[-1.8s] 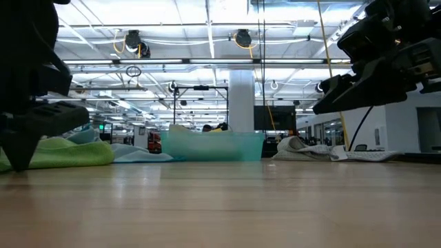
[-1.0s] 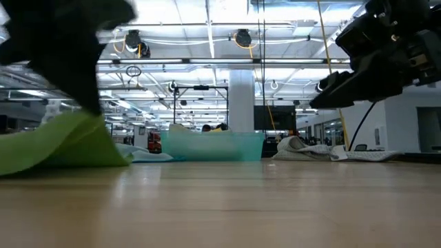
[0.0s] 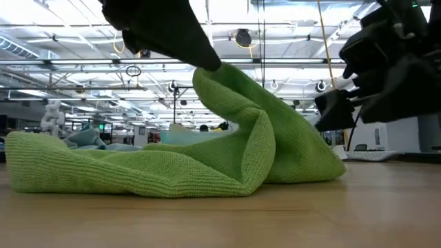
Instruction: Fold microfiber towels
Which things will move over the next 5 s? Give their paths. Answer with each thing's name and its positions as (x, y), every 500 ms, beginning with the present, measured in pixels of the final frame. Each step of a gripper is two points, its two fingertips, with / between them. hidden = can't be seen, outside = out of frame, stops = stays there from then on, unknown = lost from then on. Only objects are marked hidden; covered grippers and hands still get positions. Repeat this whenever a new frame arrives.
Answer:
green microfiber towel: (193, 152) (193, 153) (190, 159) (181, 164) (184, 165) (190, 164) (196, 163) (196, 158) (179, 164) stops
robot's left gripper: (217, 68)/(218, 68) (223, 71)/(224, 71) (233, 80)/(235, 79) (232, 88)/(240, 85) (215, 104)/(234, 95) (230, 133)/(258, 115) (246, 166)/(272, 151) (256, 129)/(258, 128) (169, 166)/(173, 165) (122, 156)/(121, 153) (170, 143)/(204, 118)
robot's right gripper: (356, 114)/(318, 126) (384, 138)/(335, 130) (363, 173)/(325, 160) (331, 180)/(321, 176) (327, 154)/(326, 154) (330, 140)/(329, 140) (331, 139)/(330, 139) (333, 143)/(333, 142) (332, 141)/(332, 141) (320, 133)/(320, 133) (314, 124)/(314, 124)

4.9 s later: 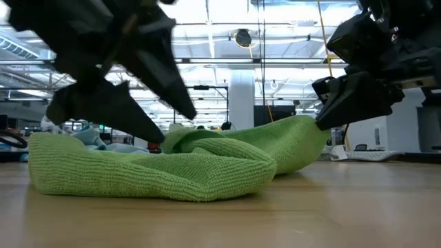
green microfiber towel: (176, 164) (176, 164) (176, 164) (162, 156) (169, 160) stops
robot's left gripper: (165, 140)/(196, 118) (175, 155)/(204, 131) (181, 140)/(194, 132) (112, 157)/(130, 166) (130, 99)/(152, 91) (150, 149)/(179, 142) (178, 144)/(186, 142) (197, 73)/(197, 72) (191, 101)/(200, 95) (157, 144)/(185, 137) (171, 145)/(183, 143)
robot's right gripper: (314, 124)/(313, 124) (311, 122)/(311, 122) (313, 124)/(312, 124) (313, 126)/(313, 126) (316, 130)/(316, 130) (320, 135)/(320, 135) (320, 134)/(319, 134) stops

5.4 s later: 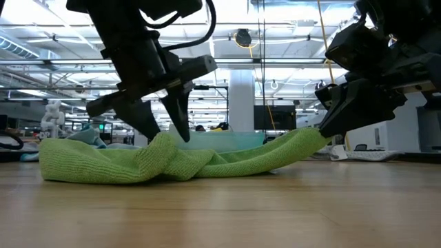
green microfiber towel: (169, 160) (171, 160) (172, 159) (174, 155) (193, 121) (184, 127) (179, 131) (178, 130) (179, 129) (179, 129) (189, 131)
robot's left gripper: (164, 147)/(186, 141) (166, 168)/(180, 166) (178, 145)/(182, 144) (199, 126)/(205, 124) (224, 32)/(224, 32) (192, 31)/(192, 31) (162, 44)/(162, 42) (166, 45)/(166, 44) (171, 39)/(171, 37) (171, 38)/(171, 36) (173, 42)/(173, 40)
robot's right gripper: (318, 131)/(317, 132) (318, 132)/(318, 132) (318, 132)/(318, 132) (318, 132)/(317, 132) (323, 90)/(322, 90) (432, 111)/(407, 120) (408, 131)/(367, 127) (394, 135)/(355, 134) (380, 130)/(356, 130) (384, 136)/(350, 134) (373, 159)/(361, 157)

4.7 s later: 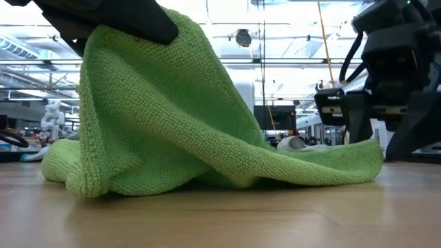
green microfiber towel: (179, 129) (196, 133) (234, 144) (277, 157) (285, 159) (293, 161) (300, 163) (301, 162) (303, 162) (307, 161) (307, 156)
robot's left gripper: (175, 40)/(175, 37) (177, 43)/(177, 42) (236, 47)/(236, 46) (175, 94)/(179, 90) (163, 175)/(165, 178) (194, 99)/(195, 99) (133, 152)/(138, 157) (156, 145)/(168, 157) (167, 117)/(180, 118) (220, 143)/(231, 137) (207, 106)/(208, 106)
robot's right gripper: (379, 152)/(350, 149) (376, 162)/(374, 162) (407, 124)/(407, 124) (418, 94)/(417, 94) (428, 107)/(427, 107) outside outside outside outside stops

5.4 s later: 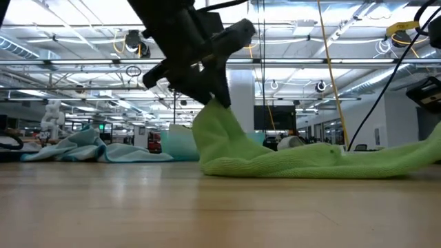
green microfiber towel: (307, 155) (308, 157) (309, 160) (302, 157) (283, 144) (301, 163) (307, 168) stops
robot's left gripper: (216, 109)/(228, 106) (134, 127)/(148, 137) (170, 149)/(178, 160) (174, 150)/(174, 151) (140, 95)/(140, 95) (133, 129)/(135, 141) (210, 81)/(223, 76) (336, 64)/(402, 52) (333, 106)/(374, 109) (346, 128)/(386, 135) (351, 150)/(392, 158)

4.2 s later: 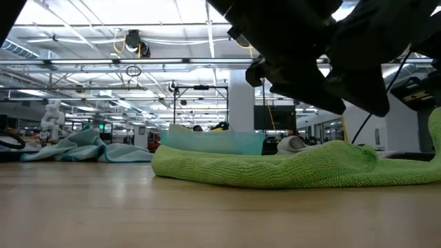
green microfiber towel: (307, 168) (305, 168) (304, 168) (301, 159) (287, 115) (257, 90) (242, 69) (261, 81) (286, 101) (271, 86) (252, 69)
robot's left gripper: (343, 108)/(382, 109) (351, 141)/(392, 149) (345, 158)/(374, 164) (355, 113)/(357, 113) (259, 11)/(260, 11) (221, 24)/(222, 24) outside outside outside outside outside
robot's right gripper: outside outside outside outside (390, 82)/(390, 82) (337, 41)/(337, 41) outside outside outside outside outside

